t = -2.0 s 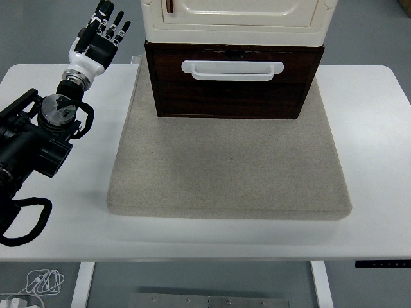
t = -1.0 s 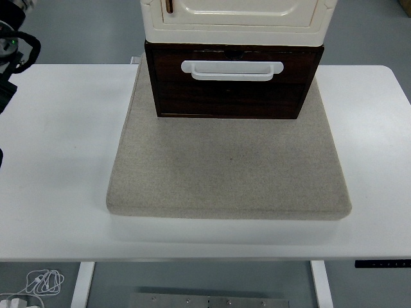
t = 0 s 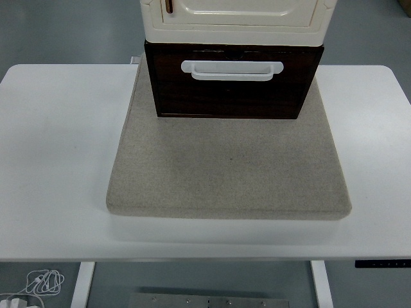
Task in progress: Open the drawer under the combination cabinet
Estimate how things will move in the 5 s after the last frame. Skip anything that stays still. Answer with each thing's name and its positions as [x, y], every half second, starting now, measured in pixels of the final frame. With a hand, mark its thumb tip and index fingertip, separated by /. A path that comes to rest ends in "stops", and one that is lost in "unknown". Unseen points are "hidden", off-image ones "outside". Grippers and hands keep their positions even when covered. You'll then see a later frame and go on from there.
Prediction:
black and white robot hand: outside outside [210, 51]/[274, 1] [191, 79]/[240, 40] [197, 93]/[234, 58] [207, 98]/[236, 62] [212, 101]/[239, 64] [213, 103]/[238, 66] [215, 110]/[241, 73] [217, 112]/[243, 75] [218, 115]/[245, 78]

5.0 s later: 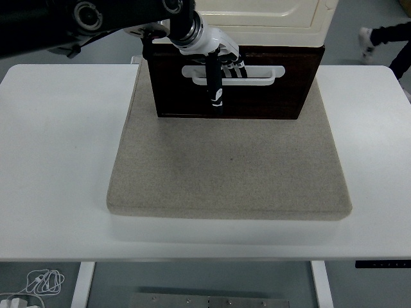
dark wooden drawer with white handle: [234, 71] [236, 74] [237, 76] [238, 78] stops
black and white robot hand: [218, 115]/[245, 78] [218, 118]/[247, 83] [220, 121]/[250, 86] [222, 123]/[254, 90] [223, 125]/[257, 94] [225, 124]/[259, 94] [223, 124]/[258, 93] [224, 124]/[258, 94] [233, 120]/[269, 88] [255, 110]/[293, 75] outside

